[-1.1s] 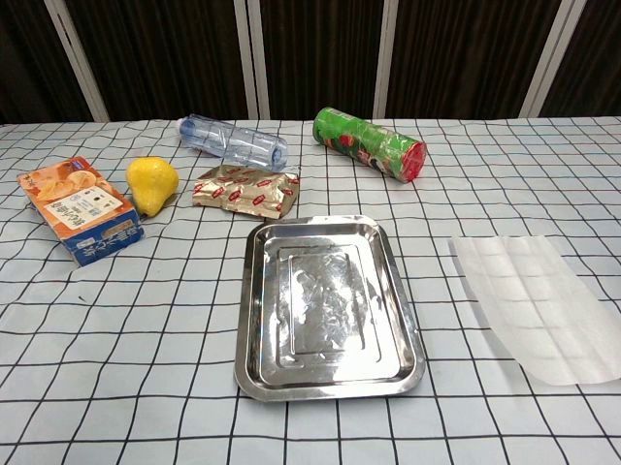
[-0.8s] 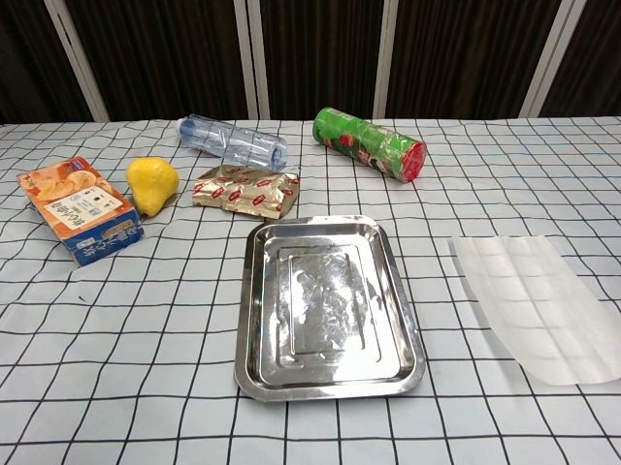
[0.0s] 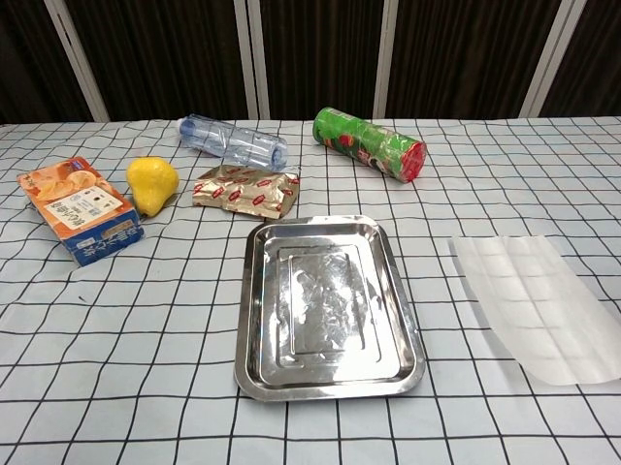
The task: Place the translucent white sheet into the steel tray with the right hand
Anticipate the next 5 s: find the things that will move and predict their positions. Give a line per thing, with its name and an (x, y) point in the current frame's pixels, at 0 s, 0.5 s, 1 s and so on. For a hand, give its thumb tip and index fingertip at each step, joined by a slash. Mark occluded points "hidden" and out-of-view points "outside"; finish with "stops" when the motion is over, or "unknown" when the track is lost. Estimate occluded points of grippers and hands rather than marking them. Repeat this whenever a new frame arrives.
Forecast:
translucent white sheet: (540, 305) (540, 305) (540, 305) (540, 305) (541, 305) (537, 301) (524, 274) (488, 172) (432, 159) (353, 217) (347, 233)
right robot hand: outside (619, 315)/(572, 263) (619, 344)/(603, 285) (619, 363)/(589, 309) (619, 366)/(606, 339) (619, 357)/(619, 346) (612, 309)/(615, 300) (587, 133)/(599, 125) (527, 115)/(539, 107) (434, 180)/(442, 172) (418, 230)/(425, 223)

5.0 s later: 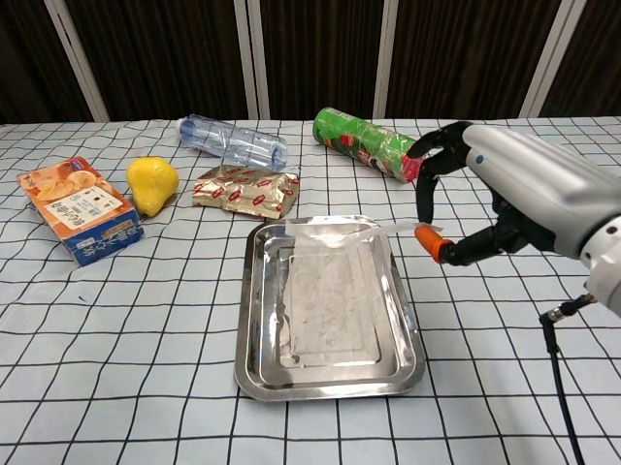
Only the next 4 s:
translucent white sheet: (347, 233) (342, 256) (332, 290) (329, 306) (329, 306) (329, 306) (327, 307) stops
right robot hand: (418, 230)/(425, 223) (407, 272)/(413, 264) (399, 295)/(384, 241) (447, 271)/(406, 210) (472, 240)/(415, 213) (420, 267)/(365, 263) (391, 313)/(347, 319) (384, 332)/(343, 336) (382, 304)/(341, 309)

